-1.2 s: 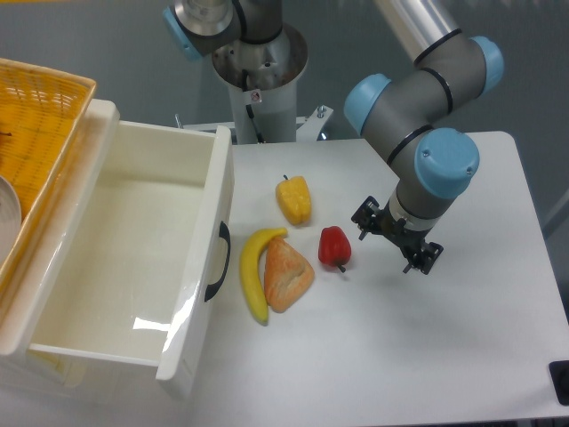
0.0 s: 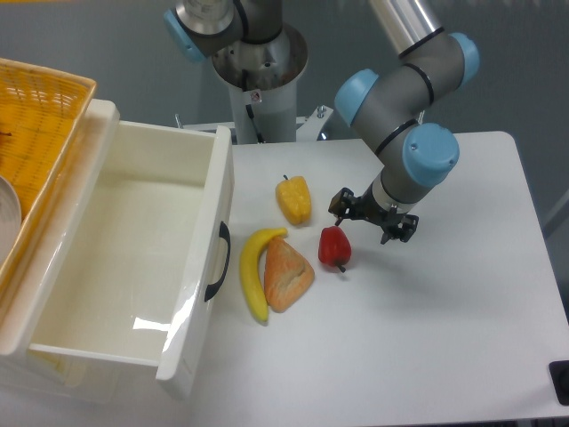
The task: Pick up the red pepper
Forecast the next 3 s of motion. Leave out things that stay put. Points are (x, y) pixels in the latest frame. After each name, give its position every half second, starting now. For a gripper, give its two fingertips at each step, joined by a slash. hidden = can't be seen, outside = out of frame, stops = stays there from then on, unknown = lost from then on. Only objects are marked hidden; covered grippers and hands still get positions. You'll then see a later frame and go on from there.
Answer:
gripper: (382, 237)/(341, 219) (372, 240)/(330, 229) (361, 243)/(319, 233) (360, 249)/(318, 239) (355, 254)/(313, 244) (353, 254)/(315, 245) (340, 254)/(332, 252)

